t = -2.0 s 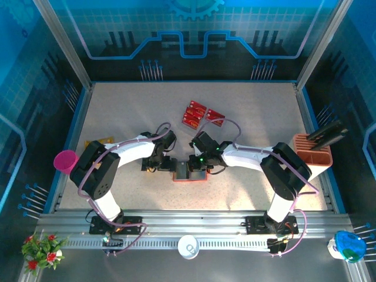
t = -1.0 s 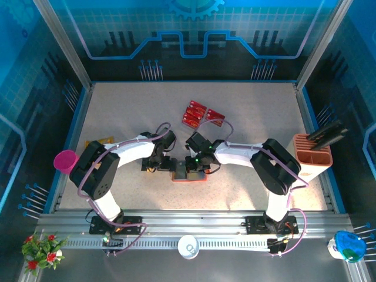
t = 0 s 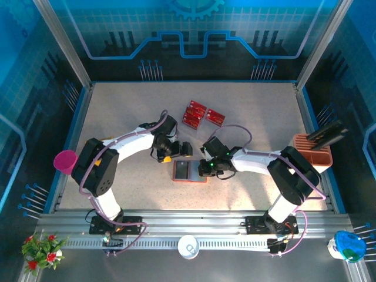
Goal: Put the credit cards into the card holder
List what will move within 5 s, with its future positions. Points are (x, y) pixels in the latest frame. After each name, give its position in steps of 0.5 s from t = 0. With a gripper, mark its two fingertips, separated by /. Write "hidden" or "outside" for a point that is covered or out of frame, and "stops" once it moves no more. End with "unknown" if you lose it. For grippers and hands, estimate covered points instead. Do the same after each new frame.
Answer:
orange card holder wallet: (190, 171) (190, 171) (192, 170) (194, 169) (196, 167) (198, 165) (197, 165) (194, 164) (194, 164) (200, 165) (219, 166)
robot's left gripper: (171, 160)/(189, 156) (174, 165)/(192, 162) (178, 162)/(196, 158) (181, 160)/(198, 156) (181, 160)/(198, 156) (199, 152)/(215, 149) (203, 159)/(219, 156) (201, 120)/(215, 112) (153, 119)/(167, 105) (153, 130)/(168, 118) (159, 136)/(177, 127)
robot's right gripper: (201, 173)/(201, 173) (201, 173)/(201, 173) (200, 173)/(201, 173) (205, 165)/(213, 165) (214, 171)/(216, 171) (209, 164)/(214, 164) (223, 165)/(228, 167) (210, 162)/(214, 162) (166, 154)/(170, 153) (182, 160)/(183, 160) (201, 159)/(202, 159)

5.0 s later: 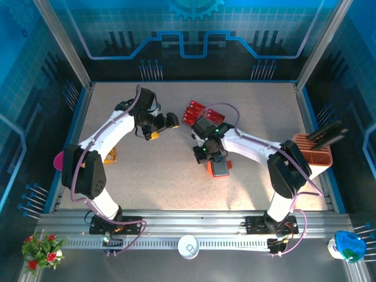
robot's left gripper: (159, 135)/(177, 127) (166, 140)/(184, 134) (190, 146)/(208, 145) (196, 156)/(214, 158) (195, 159)/(213, 165) (195, 159)/(214, 165) (196, 159)/(215, 164) (195, 158)/(212, 166) stops
robot's right gripper: (200, 160)/(201, 159) (217, 164)/(218, 164) (223, 168)/(223, 168) (222, 169)/(223, 169) (225, 166)/(225, 166) (226, 171)/(226, 171) (225, 171)/(226, 171) (230, 160)/(233, 161) (228, 160)/(234, 162) (230, 160)/(231, 160) (229, 160)/(229, 160)

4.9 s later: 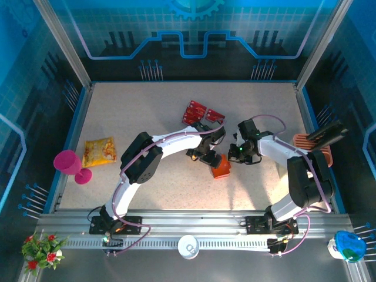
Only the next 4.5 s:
robot's left gripper: (195, 158)/(212, 166) (195, 158)/(212, 167) (195, 158)/(212, 167) (195, 158)/(212, 167) (195, 158)/(213, 167) (195, 158)/(213, 167) (194, 158)/(212, 166) (183, 134)/(202, 139) (134, 118)/(154, 117) (119, 131)/(139, 130)
robot's right gripper: (230, 160)/(230, 160) (224, 161)/(224, 161) (224, 162)/(224, 162) (224, 163)/(224, 163) (225, 167)/(225, 167) (225, 169)/(226, 169) (221, 168)/(226, 169) (217, 147)/(235, 152) (239, 129)/(259, 131) (241, 138)/(260, 135)

